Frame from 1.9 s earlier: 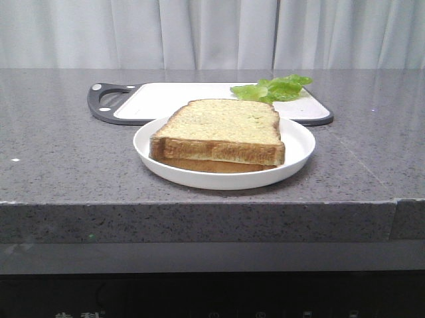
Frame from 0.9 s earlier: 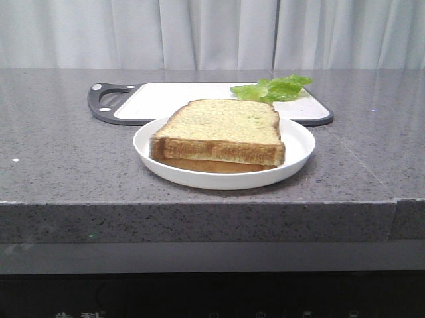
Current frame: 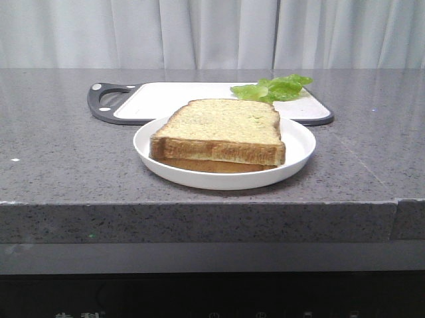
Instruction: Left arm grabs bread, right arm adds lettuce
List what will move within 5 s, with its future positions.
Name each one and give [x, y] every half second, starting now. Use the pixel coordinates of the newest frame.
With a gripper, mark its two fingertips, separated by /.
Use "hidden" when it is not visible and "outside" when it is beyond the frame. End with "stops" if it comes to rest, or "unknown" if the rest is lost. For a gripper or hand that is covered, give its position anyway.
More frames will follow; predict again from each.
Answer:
slice of bread: [220, 131] [220, 131] [220, 131] [220, 131] [220, 131] [220, 131] [221, 130] [193, 90] [122, 68] [45, 67] [0, 66]
robot's left gripper: outside outside outside [56, 11]/outside [185, 74]/[230, 42] [208, 107]/[248, 85] [227, 95]/[231, 93] [213, 29]/[217, 26] outside outside outside

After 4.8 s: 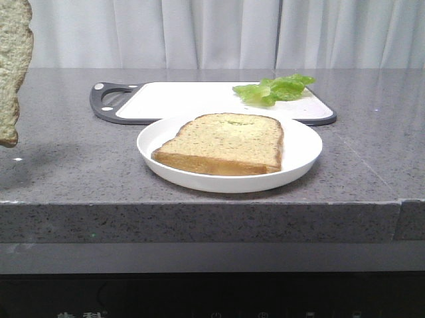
green lettuce leaf: [272, 90] [272, 90] [272, 90] [272, 90] [268, 89] [273, 71] [269, 45] [244, 92] [232, 126] [233, 131] [238, 129]
robot's right gripper: outside outside [332, 37]/[371, 27] [284, 75]/[313, 67] [290, 90]/[299, 87] [298, 57]/[300, 57] [303, 31]/[305, 31] [274, 102]/[277, 101] [270, 110]/[275, 108] [257, 96]/[294, 85] [310, 9]/[330, 8]

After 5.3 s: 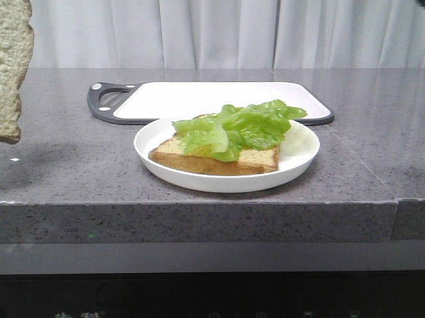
slice of bread: [2, 64] [97, 63] [193, 61] [232, 89] [232, 108] stops
robot's left gripper: outside outside outside [230, 35]/[232, 30] [225, 82]/[235, 67] [173, 64]/[197, 13] outside outside stops

